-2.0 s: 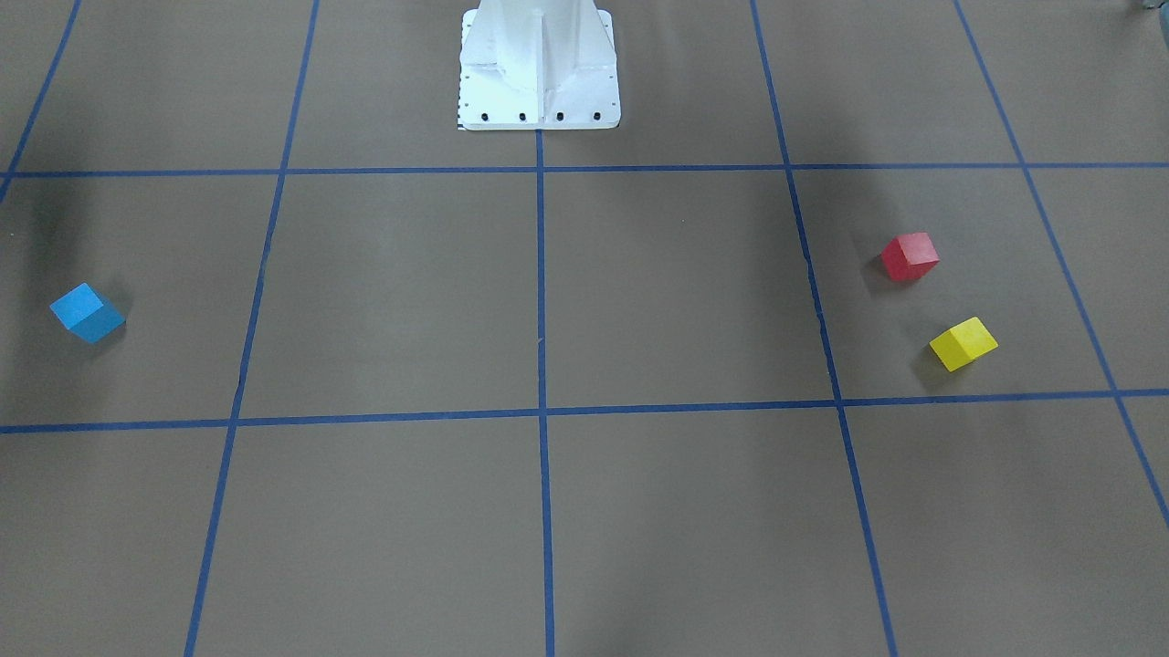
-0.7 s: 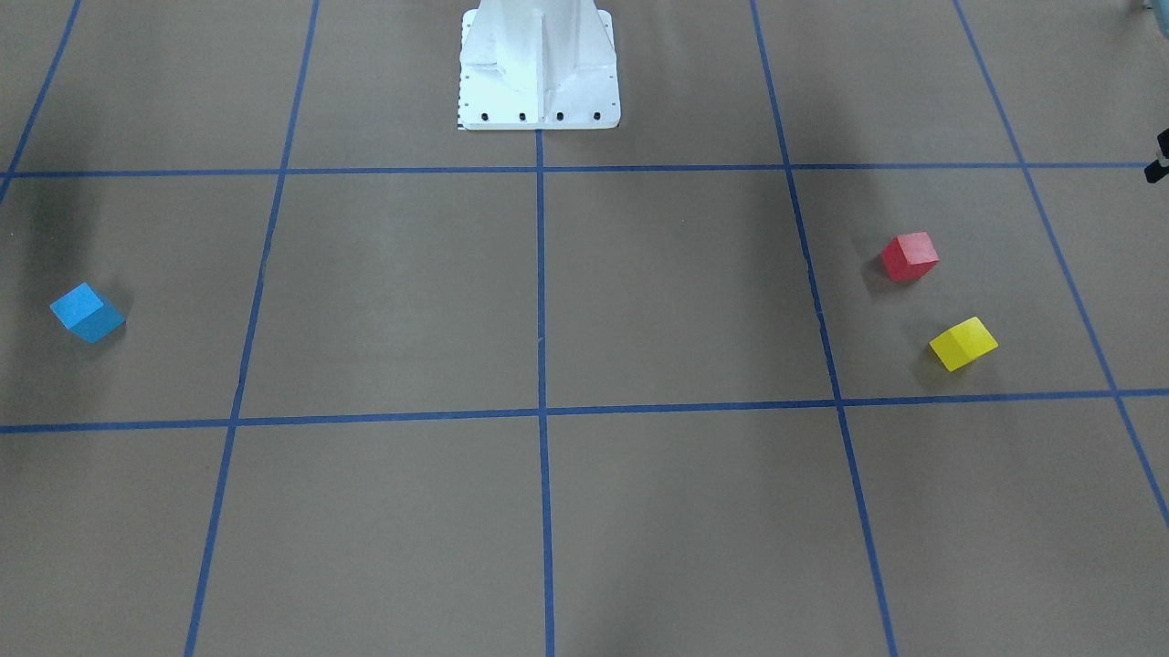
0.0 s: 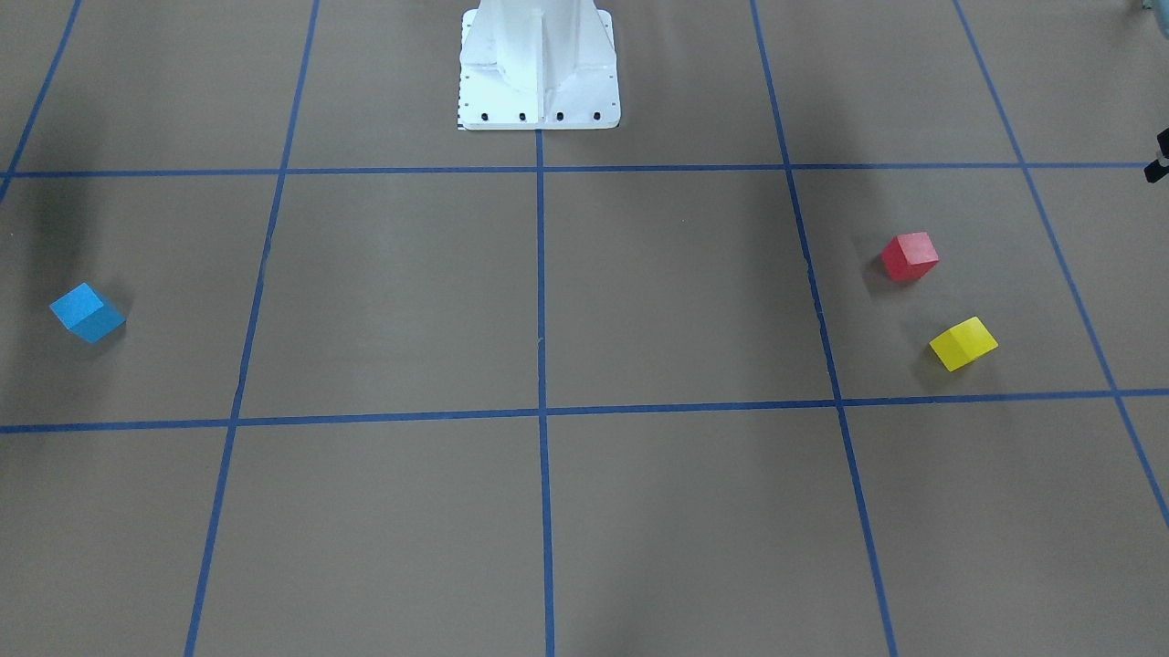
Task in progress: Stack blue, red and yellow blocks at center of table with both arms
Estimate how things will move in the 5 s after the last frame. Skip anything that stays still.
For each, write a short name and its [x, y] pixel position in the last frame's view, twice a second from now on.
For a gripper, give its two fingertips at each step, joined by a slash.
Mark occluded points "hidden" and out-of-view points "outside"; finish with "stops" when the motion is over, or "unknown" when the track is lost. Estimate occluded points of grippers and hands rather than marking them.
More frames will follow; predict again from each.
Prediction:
blue block: [88, 312] [88, 312] [88, 312] [88, 312] [89, 312] [89, 312] [91, 312] [93, 313] [97, 315] [110, 318] [247, 321]
robot's right gripper: outside outside [73, 289]/[3, 305] [92, 290]/[25, 291] [89, 306]/[35, 287] [91, 317]/[41, 291] [99, 321]/[53, 290] [107, 325]/[63, 294] [115, 333]/[81, 305] [135, 333]/[113, 315] [234, 342]/[208, 327]

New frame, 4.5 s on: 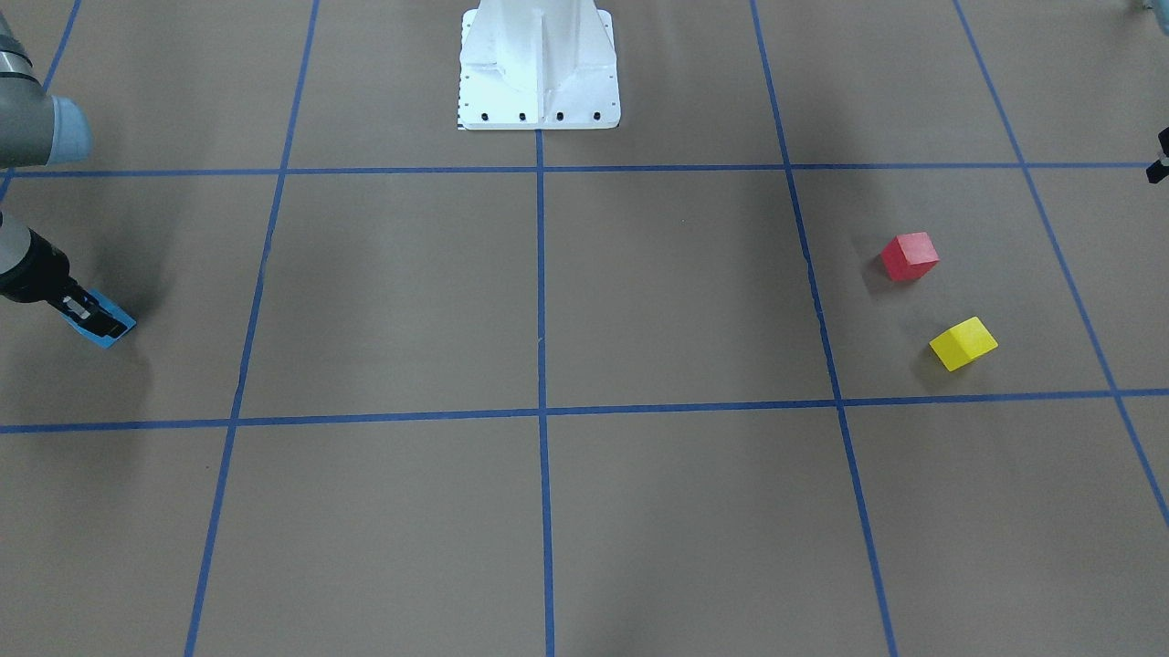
blue block: [100, 318] [238, 321] [375, 324] [477, 320] [537, 315] [534, 318] [533, 321] [534, 324] stops
robot's right gripper: [132, 333]/[110, 314] [222, 341]/[197, 326] [394, 331]/[361, 324] [529, 323]/[492, 318] [560, 315]/[524, 311] [553, 322]/[518, 319] [553, 325]/[517, 324] [553, 326]/[517, 326] [551, 328]/[516, 328] [555, 332]/[520, 331] [560, 333]/[525, 332]

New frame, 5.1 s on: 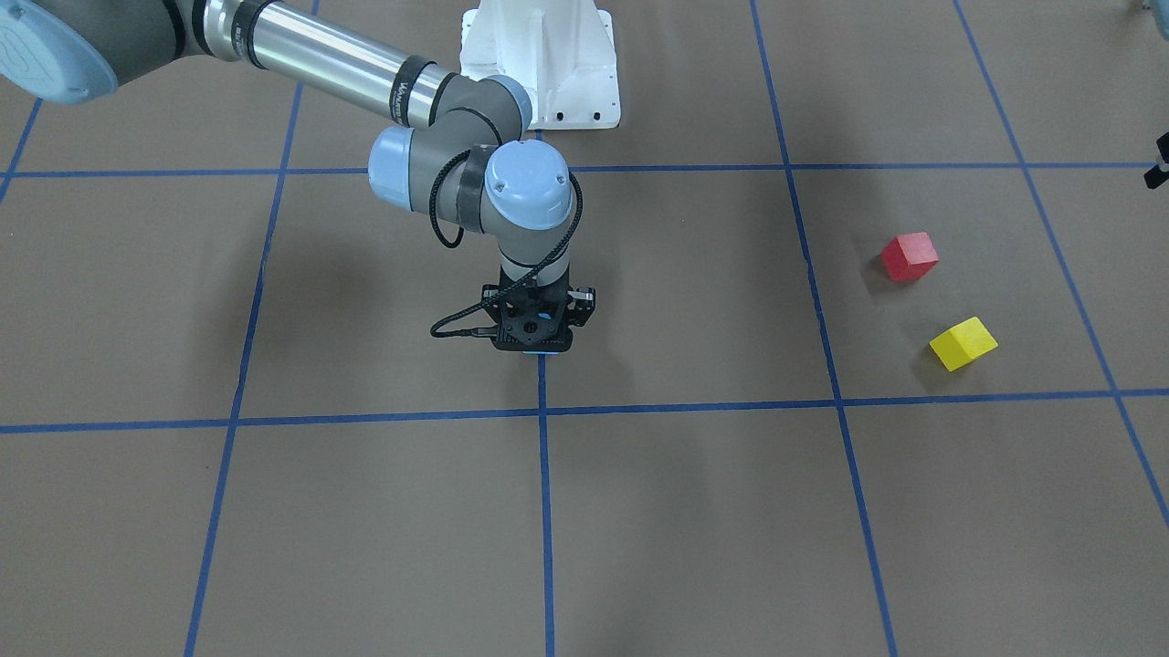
robot's left gripper: outside/[1151, 183] outside/[1151, 182] outside/[1151, 182] outside/[1151, 181] outside/[1150, 181] outside/[1144, 190] [1122, 226]/[1057, 228] [1004, 239]/[943, 243] [950, 241]/[891, 247] [938, 253]/[881, 255] [927, 258]/[884, 260]
robot's right gripper: [559, 334]/[524, 333] [557, 335]/[522, 334] [555, 335]/[520, 334] [556, 335]/[521, 335] [557, 335]/[520, 335] [573, 330]/[509, 331] [518, 321]/[452, 322] [417, 318]/[351, 315] [367, 315]/[302, 310] stops

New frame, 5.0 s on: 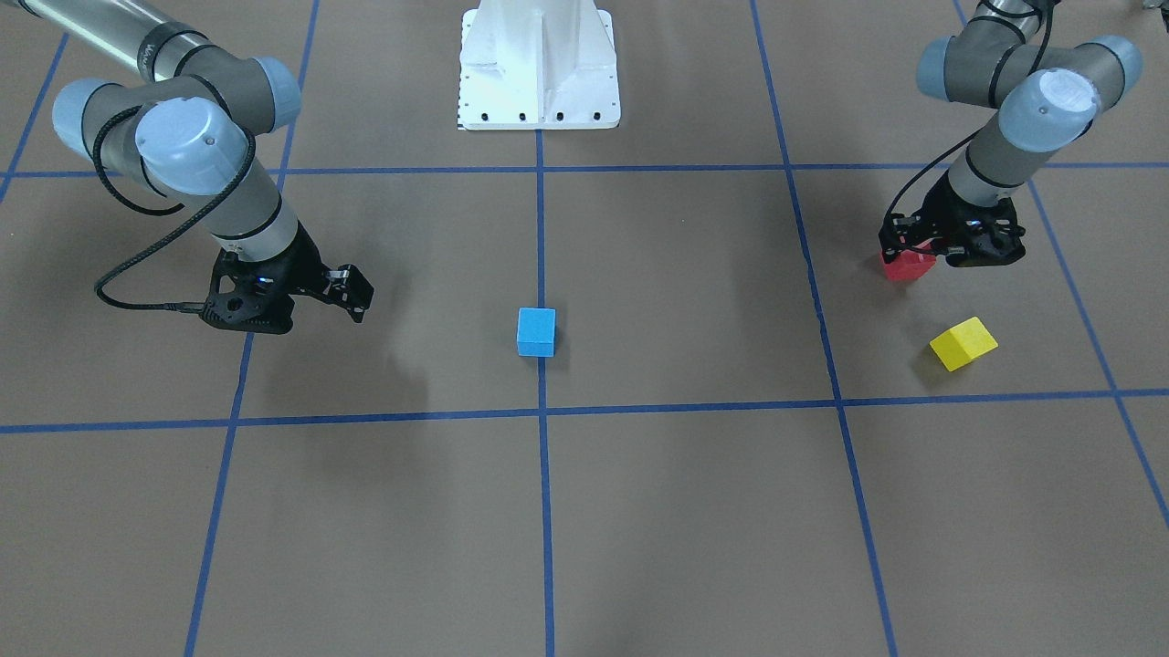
red block: [908, 257] [801, 261] [693, 264] [606, 291] [557, 308] [544, 310] [535, 312] stops
robot's left gripper: [927, 258]/[884, 260] [873, 254]/[840, 256] [716, 261]/[677, 264] [602, 294]/[560, 295] [566, 316]/[525, 315] [555, 318]/[515, 317] stops
robot's right gripper: [358, 317]/[294, 312] [303, 323]/[239, 313] [218, 338]/[153, 323] [171, 351]/[107, 331] stops

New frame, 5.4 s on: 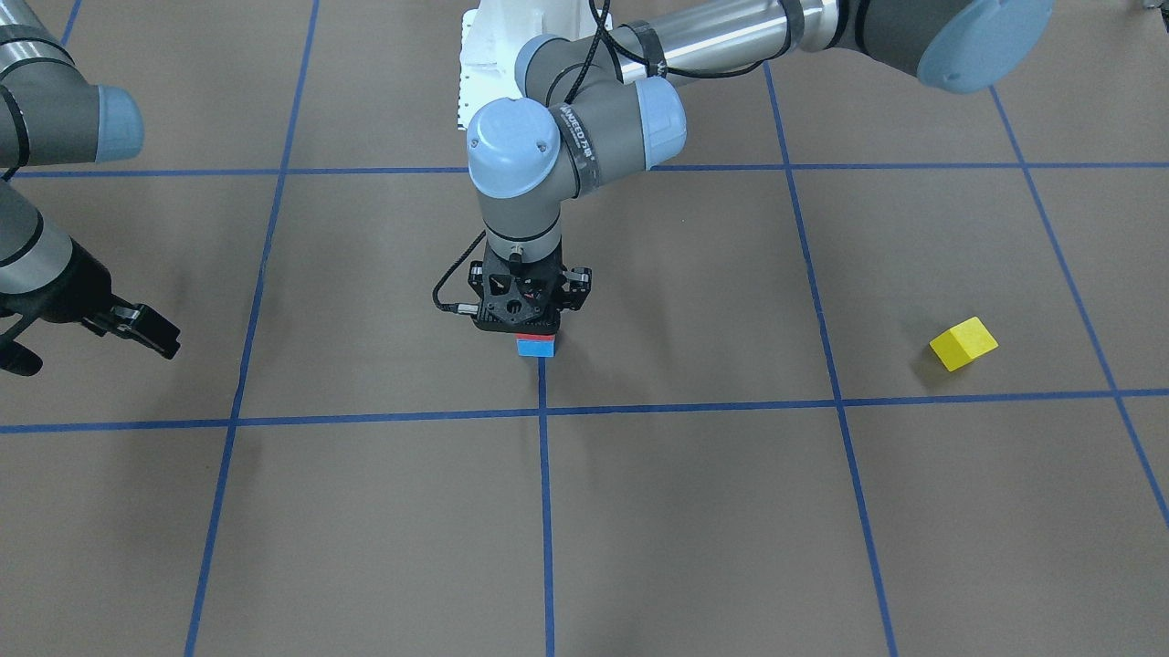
robot's left gripper: [554, 322]/[515, 319] [554, 322]/[515, 319] [554, 322]/[516, 319] [554, 322]/[515, 319] [553, 321]/[514, 318] [563, 319]/[504, 315] [573, 320]/[504, 315] [685, 307]/[614, 299] [877, 302]/[808, 300] [992, 280]/[932, 290] [987, 303]/[935, 321]

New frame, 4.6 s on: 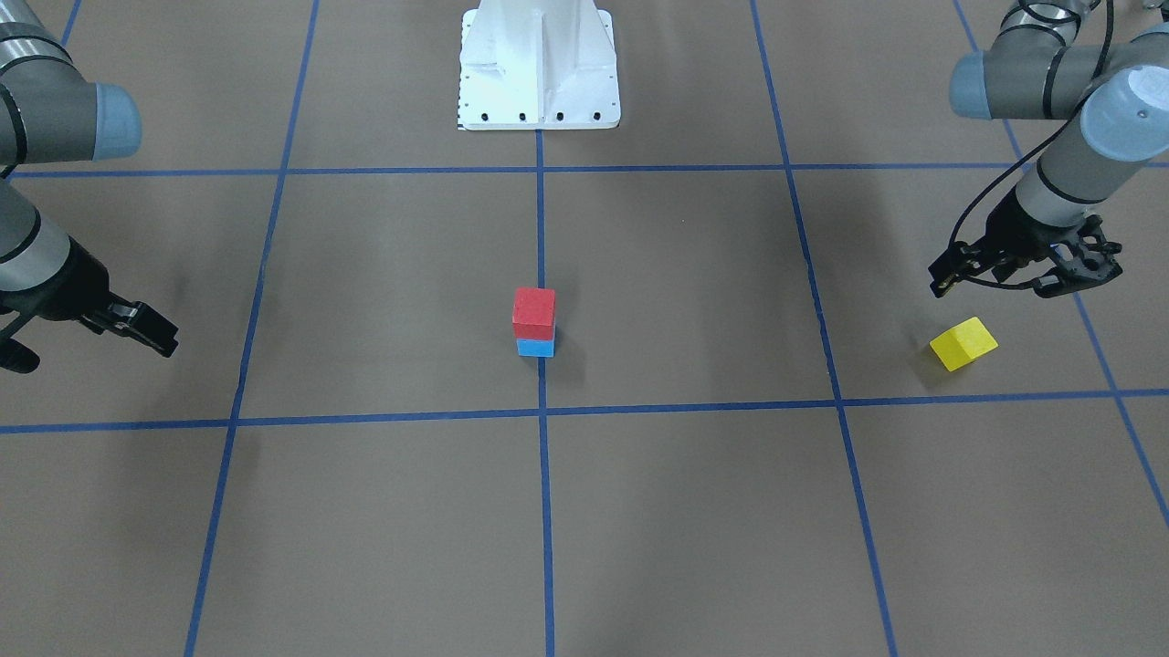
yellow block: [963, 343] [963, 343] [963, 343] [962, 344] [958, 345] [933, 344] [762, 322] [591, 300] [567, 299] [549, 298] [535, 297]
robot's left gripper: [995, 280]/[937, 293] [982, 310]/[932, 330] [982, 322]/[932, 342] [986, 325]/[935, 344] [972, 336]/[939, 349] [926, 355]/[895, 365] [728, 336]/[689, 337] [608, 295]/[565, 294] [561, 305]/[518, 304] [558, 301]/[517, 300] [556, 297]/[515, 296]

